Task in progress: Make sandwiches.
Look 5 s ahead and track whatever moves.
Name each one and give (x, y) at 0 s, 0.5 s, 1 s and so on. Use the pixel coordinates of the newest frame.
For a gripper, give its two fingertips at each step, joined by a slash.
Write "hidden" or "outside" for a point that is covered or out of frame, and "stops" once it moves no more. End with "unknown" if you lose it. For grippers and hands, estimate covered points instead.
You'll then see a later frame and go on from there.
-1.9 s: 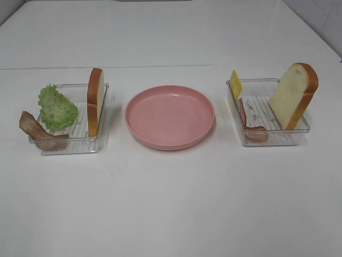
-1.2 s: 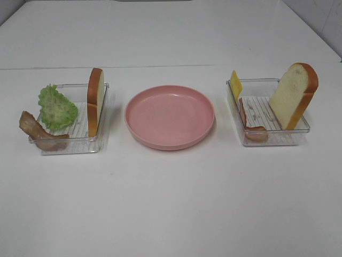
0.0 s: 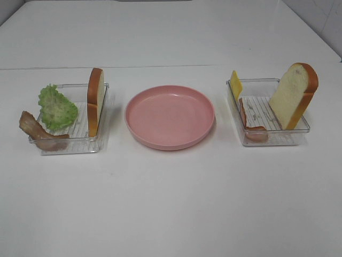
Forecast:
white bread slice: (96, 102) (96, 102) (96, 102) (96, 102) (96, 102) (96, 102) (96, 102) (96, 102) (93, 105) (83, 78) (107, 66)
left black gripper: outside outside outside outside (0, 50)/(44, 46) (37, 57)/(81, 58) (63, 71)/(102, 76) (77, 89)/(110, 94) (86, 90)/(101, 95) (72, 59)/(88, 65) (91, 50)/(107, 53)

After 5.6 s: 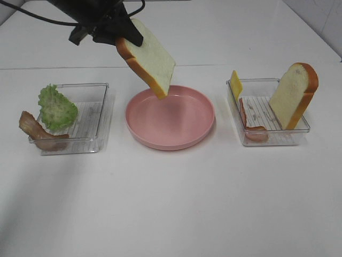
white bread slice: (146, 58) (165, 87) (166, 101) (165, 109) (163, 109) (163, 117) stops
left black gripper: (126, 47)/(141, 45) (142, 78)/(159, 74) (145, 93)/(161, 88) (136, 96)/(164, 85) (132, 100)/(171, 84) (130, 93)/(161, 84) (85, 55)/(121, 54) (34, 42)/(75, 42) (13, 59)/(52, 59) (21, 72)/(50, 72) (34, 84)/(51, 84)

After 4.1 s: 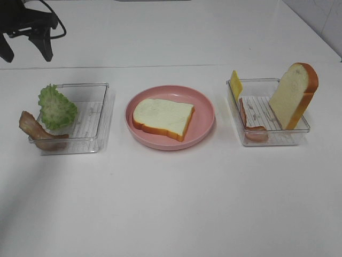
green lettuce leaf: (57, 108) (57, 108) (58, 109) (58, 109) (65, 95) (106, 62) (164, 65) (178, 102) (170, 109) (166, 112) (165, 112)
left black gripper: (10, 62)/(49, 61) (23, 73)/(50, 73) (35, 85)/(51, 85) (47, 96)/(51, 97) (56, 83)/(60, 82) (98, 49)/(102, 47) (155, 52)/(159, 49) (173, 89)/(177, 86) (162, 94)/(167, 91) (134, 77)/(147, 78) (95, 47)/(119, 52)

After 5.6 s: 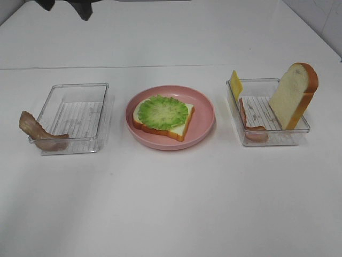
brown bacon strip: (42, 133) (42, 133) (42, 133) (42, 133) (42, 133) (42, 133) (42, 133) (42, 133) (43, 134) (46, 117) (71, 75)
left black gripper: (48, 10)/(86, 20) (14, 6)/(51, 10) (0, 46)/(20, 51) (0, 90)/(10, 93) (0, 102)/(25, 104) (3, 120)/(43, 122) (11, 127)/(47, 127) (19, 126)/(43, 126) (27, 125)/(36, 126) (37, 108)/(42, 108) (70, 64)/(74, 63)

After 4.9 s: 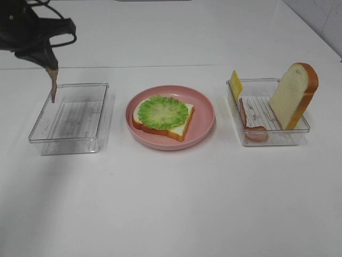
brown bacon strip: (52, 80) (124, 60) (177, 65) (184, 98) (173, 104) (165, 109) stops
left black gripper: (52, 69)/(57, 69) (118, 49)/(122, 46) (173, 52)/(177, 48) (179, 91)/(182, 87) (159, 99)/(163, 96) (147, 104)/(151, 100) (118, 82)/(144, 74) (47, 36)/(82, 33) outside outside outside

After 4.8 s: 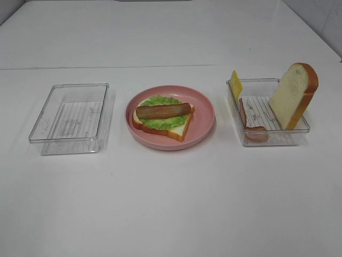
pinkish bacon strip: (251, 124) (251, 124) (251, 124) (251, 124) (251, 124) (251, 124) (249, 121) (231, 101) (188, 66) (144, 64) (150, 89)
right black gripper: outside outside outside outside (248, 79)/(281, 76) (230, 104)/(254, 103) (232, 109)/(243, 109) (226, 82)/(229, 84) (190, 43)/(193, 47) (146, 44)/(149, 48) (162, 75)/(165, 79)

